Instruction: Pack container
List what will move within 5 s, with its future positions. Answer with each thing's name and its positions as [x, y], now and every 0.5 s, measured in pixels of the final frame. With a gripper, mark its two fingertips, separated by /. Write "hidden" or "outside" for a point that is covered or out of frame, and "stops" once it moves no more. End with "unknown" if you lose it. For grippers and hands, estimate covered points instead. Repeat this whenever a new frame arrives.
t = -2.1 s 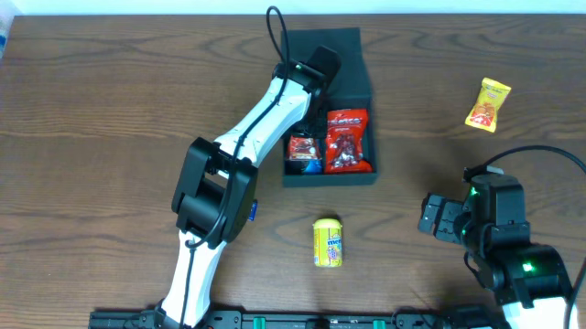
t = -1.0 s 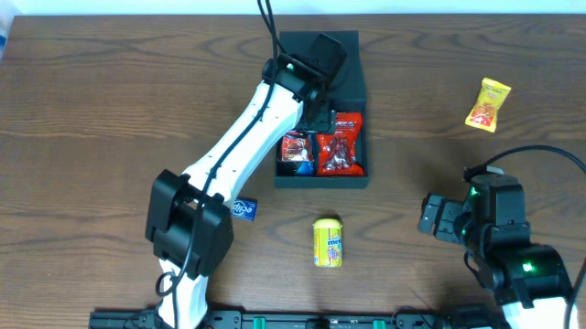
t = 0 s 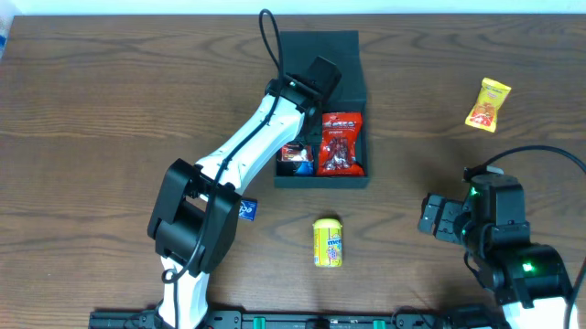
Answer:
dark green box with hinged lid: [321, 111] [316, 115] [316, 115] [314, 115] [311, 115] stops
red Hello Panda carton: [297, 131] [291, 137] [291, 147] [288, 146] [285, 145] [277, 143] stops
red candy bag: [340, 143] [335, 150] [335, 150] [332, 150] [330, 151] [321, 152] stops
long blue snack pack: [304, 146] [299, 151] [299, 151] [296, 151] [294, 151] [287, 151] stops
left gripper: [297, 134]/[315, 139] [294, 140]/[311, 144] [293, 141]/[312, 145] [291, 141]/[311, 145] [288, 141]/[310, 145] [287, 140]/[312, 145] [268, 127]/[299, 133] [261, 133]/[291, 139] [250, 144]/[281, 154] [237, 155]/[271, 170] [227, 209]/[264, 192]

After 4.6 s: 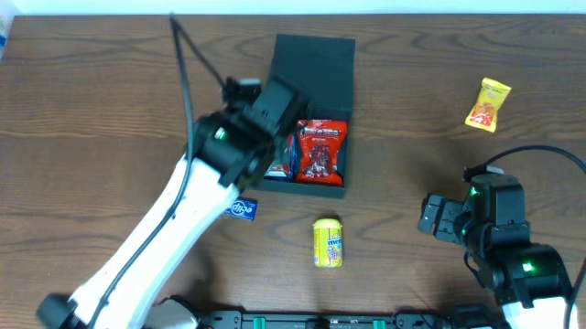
blue Eclipse mint tin: [238, 207] hidden hidden hidden [238, 207] [238, 209] [238, 212] [236, 211] [237, 194] [268, 167] [278, 158]
left gripper: [234, 157]/[269, 174] [225, 222]/[263, 196] [221, 256]/[257, 207] [226, 244]/[251, 200] [230, 232]/[245, 192] [232, 227]/[243, 195] [233, 224]/[242, 199] [231, 223]/[240, 199] [230, 202]/[245, 186] [257, 164]/[281, 170] [267, 155]/[291, 162]

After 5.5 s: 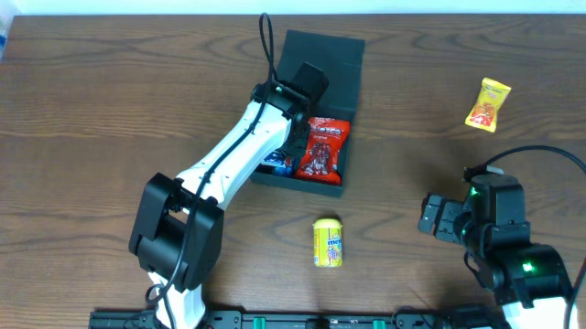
blue Eclipse mint tin: [279, 150] [279, 151] [276, 154] [272, 156] [272, 156] [272, 156] [271, 156] [270, 156] [269, 157] hidden hidden
left gripper: [268, 146]/[292, 154] [268, 147]/[292, 155] [266, 147]/[294, 156] [261, 145]/[294, 154] [259, 151]/[294, 161] [259, 159]/[293, 168] [260, 155]/[291, 163] [259, 155]/[287, 163] [259, 155]/[283, 164] [283, 150]/[311, 160] [308, 139]/[334, 150]

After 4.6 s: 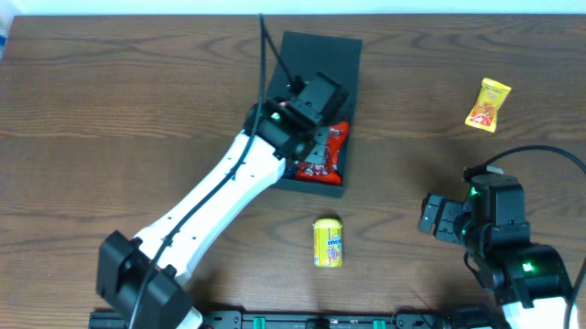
left gripper: [289, 149]/[318, 159] [313, 137]/[338, 147] [303, 129]/[327, 137] [299, 125]/[322, 133] [297, 125]/[323, 133] [294, 118]/[324, 126] [289, 105]/[322, 114] [196, 181]/[258, 188] [141, 235]/[219, 238] [141, 242]/[218, 243] [141, 242]/[218, 243]

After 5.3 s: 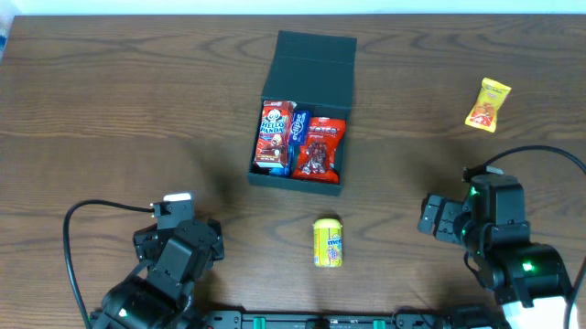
yellow and orange snack packet: [488, 104] [488, 104] [488, 104] [488, 104] [488, 104] [488, 104] [489, 105] [487, 104] [484, 86] [472, 64] [404, 92]
right gripper: [426, 214]/[502, 230] [483, 129]/[546, 163] [483, 114]/[543, 144] [484, 99]/[541, 125] [481, 88]/[536, 111] [471, 91]/[524, 112] [478, 97]/[518, 112] [478, 100]/[502, 107] [474, 85]/[497, 91] [461, 66]/[486, 72] [392, 94]/[417, 99]

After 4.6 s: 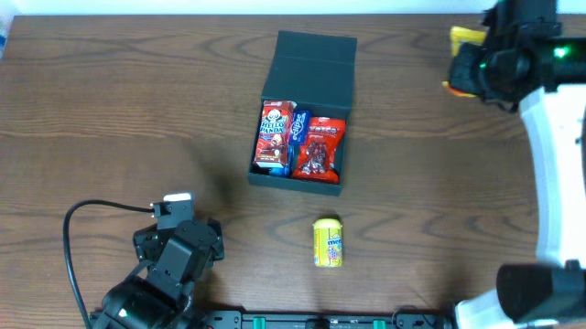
yellow and orange snack packet: [465, 63] [394, 96] [323, 129] [300, 144] [294, 151] stops
yellow Mentos bottle: [328, 242] [328, 242] [328, 242] [328, 242] [328, 242] [328, 242] [328, 242] [328, 242] [330, 242] [331, 243] [319, 219]
right gripper: [453, 67]/[480, 73] [382, 98]/[407, 103] [311, 130]/[334, 133] [286, 142]/[311, 145] [280, 143]/[323, 150] [299, 183]/[364, 189] [307, 228]/[374, 231] [310, 246]/[371, 247] [315, 246]/[357, 246] [317, 246]/[348, 246] [304, 224]/[336, 225]

